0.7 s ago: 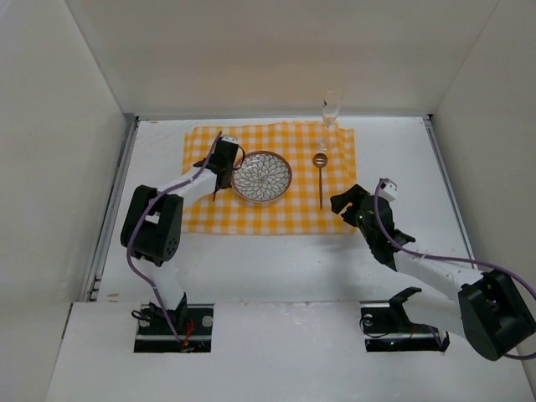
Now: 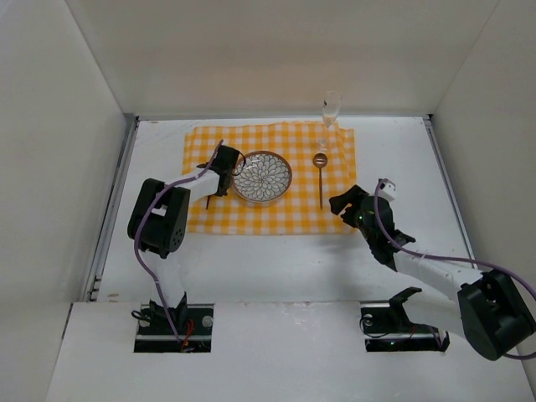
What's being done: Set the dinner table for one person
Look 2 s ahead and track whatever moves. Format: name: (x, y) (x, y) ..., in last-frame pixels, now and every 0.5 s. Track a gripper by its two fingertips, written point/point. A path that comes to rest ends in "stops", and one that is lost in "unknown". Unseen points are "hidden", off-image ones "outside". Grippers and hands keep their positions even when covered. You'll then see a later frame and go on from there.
robot's left gripper: (209, 191)/(212, 192) (198, 186)/(215, 190) (182, 180)/(215, 176) (137, 231)/(162, 204) (146, 247)/(168, 219)
robot's right gripper: (331, 198)/(346, 207) (329, 201)/(344, 209) (333, 206)/(336, 208) (334, 199)/(338, 201) (363, 183)/(377, 196)

